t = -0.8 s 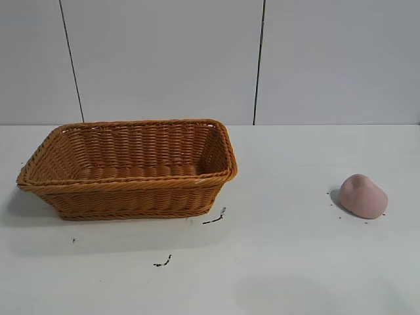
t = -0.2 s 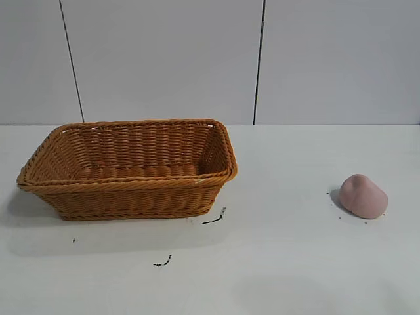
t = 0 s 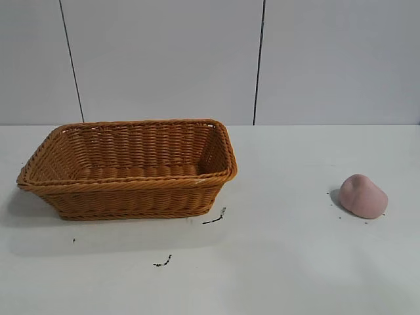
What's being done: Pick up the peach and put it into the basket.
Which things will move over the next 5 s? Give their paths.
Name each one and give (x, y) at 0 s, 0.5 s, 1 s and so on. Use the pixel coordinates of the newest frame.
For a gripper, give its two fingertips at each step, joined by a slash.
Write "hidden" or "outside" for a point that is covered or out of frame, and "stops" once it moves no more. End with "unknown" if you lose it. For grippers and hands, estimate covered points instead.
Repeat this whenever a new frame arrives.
pink peach: (363, 196) (363, 196) (363, 196) (363, 196) (363, 196) (364, 190) (354, 104) (274, 58) (169, 101) (156, 164) (155, 173)
black robot gripper: outside outside outside (353, 155)/(416, 156) (341, 190)/(403, 190) (357, 197)/(379, 191) (352, 110)/(363, 102) (272, 65)/(286, 56) (167, 109)/(181, 99) (142, 163)/(175, 151) (133, 104)/(187, 94)

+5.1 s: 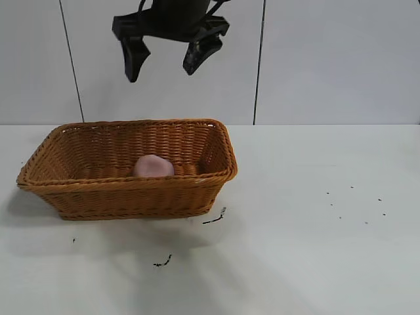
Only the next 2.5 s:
black robot gripper: (132, 82)/(189, 74) (276, 62)/(327, 60) (319, 60)/(375, 62) outside outside outside

